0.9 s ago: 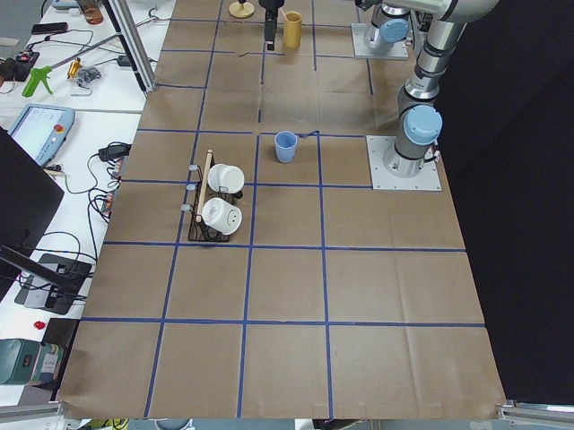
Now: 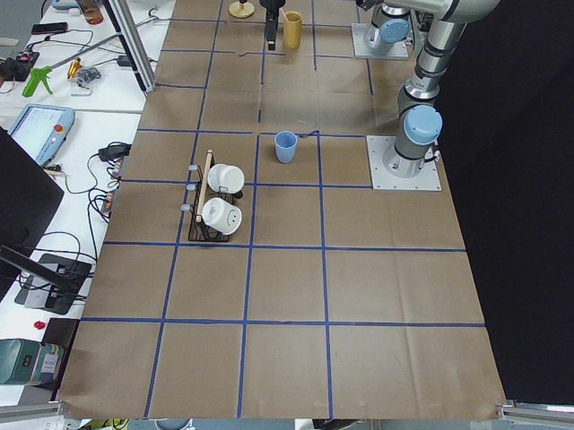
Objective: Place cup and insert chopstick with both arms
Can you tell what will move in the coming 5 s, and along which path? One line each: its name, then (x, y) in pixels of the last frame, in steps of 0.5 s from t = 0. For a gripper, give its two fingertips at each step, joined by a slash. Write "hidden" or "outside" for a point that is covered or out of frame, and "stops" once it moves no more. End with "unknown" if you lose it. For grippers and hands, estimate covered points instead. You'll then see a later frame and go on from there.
light blue cup: (285, 147) (285, 147) (285, 147) (285, 147) (285, 147) (282, 140) (273, 124) (266, 103) (265, 79) stops
pink chopstick: (289, 22) hidden hidden hidden hidden (287, 19) (282, 10) (279, 3) hidden hidden hidden
right gripper: (272, 50)/(272, 46) (274, 78)/(273, 73) (275, 106)/(275, 101) (278, 126)/(278, 120) (282, 137)/(282, 131) (281, 136)/(281, 131) (272, 116)/(272, 112) (265, 94)/(265, 90) (264, 69)/(264, 65) (264, 60)/(264, 56) (264, 51)/(264, 46)

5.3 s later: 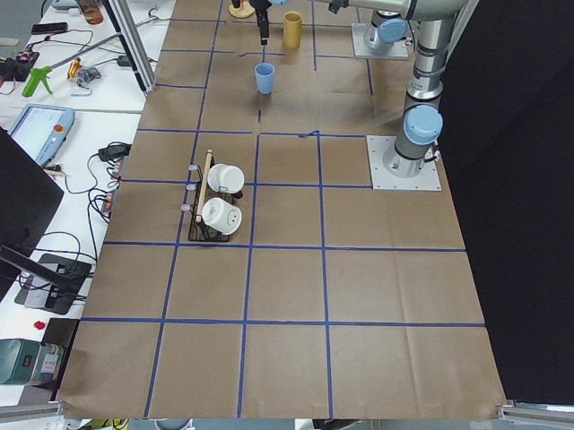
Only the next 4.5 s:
pink chopstick: hidden (247, 4) (238, 30) (239, 49) (247, 53) (251, 57) (253, 62) (255, 67) stops
right gripper: (264, 45)/(264, 40) (272, 50)/(272, 45) (273, 54)/(273, 49) (273, 55)/(273, 50) (275, 55)/(275, 50) (276, 55)/(276, 50) stops
left gripper: outside outside (215, 24)/(217, 21) (220, 31)/(222, 28) (228, 36)/(230, 33) (229, 37)/(231, 33) (229, 37)/(230, 32) (229, 37)/(229, 31) outside outside

